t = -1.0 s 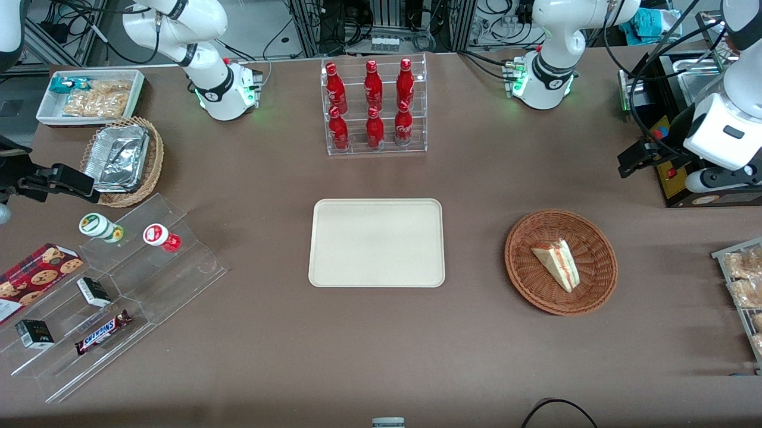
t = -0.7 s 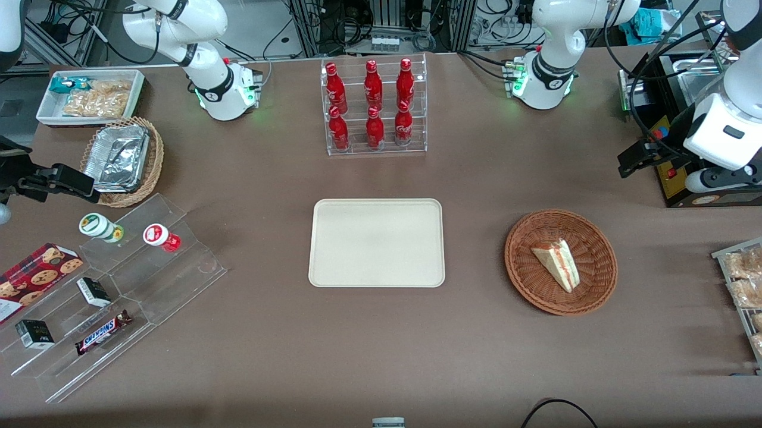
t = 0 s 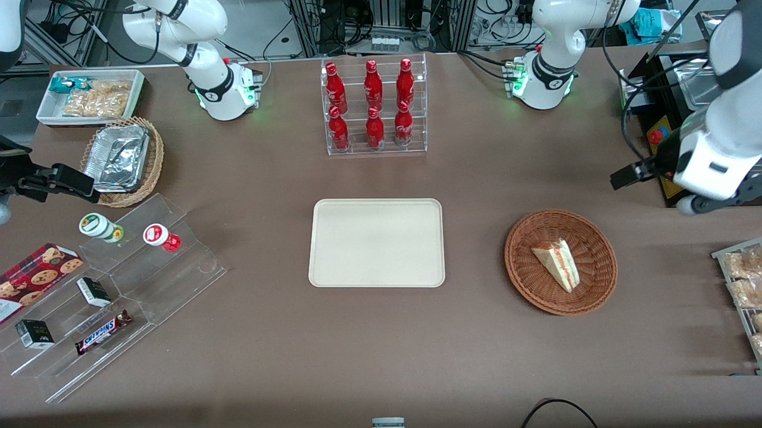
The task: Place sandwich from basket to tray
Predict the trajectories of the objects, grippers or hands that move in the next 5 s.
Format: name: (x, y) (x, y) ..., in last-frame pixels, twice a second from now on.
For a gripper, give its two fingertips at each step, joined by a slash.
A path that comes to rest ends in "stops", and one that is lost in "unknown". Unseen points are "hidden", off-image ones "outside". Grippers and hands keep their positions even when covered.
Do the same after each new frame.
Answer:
wrapped triangular sandwich: (557, 263) (557, 263) (557, 263) (557, 263) (556, 264) (527, 263) (448, 253) (393, 246) (379, 245) stops
gripper: (615, 185)/(657, 170) (580, 232)/(610, 210) (559, 252)/(582, 229) (552, 265)/(573, 241) (548, 264)/(564, 246) (525, 257)/(534, 250) (436, 235)/(446, 232) (390, 225)/(400, 223) (377, 233)/(387, 231) (373, 233)/(386, 230) (389, 240)/(424, 230)

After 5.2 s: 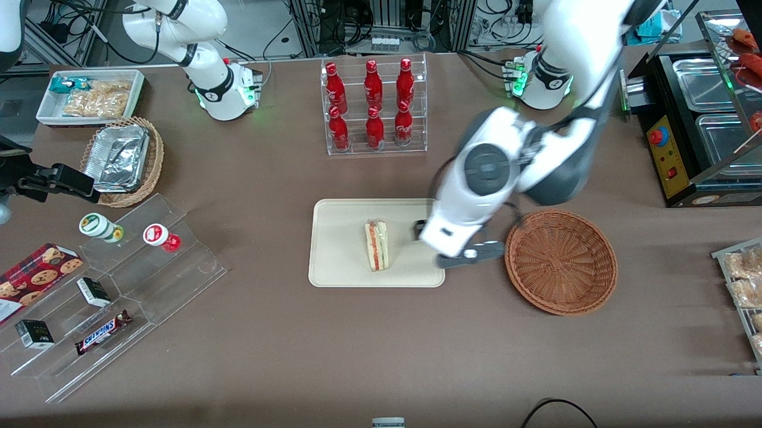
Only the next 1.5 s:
gripper: (425, 237)/(463, 229) (536, 204)/(577, 198) (583, 186)/(626, 178) (599, 185)/(645, 176)

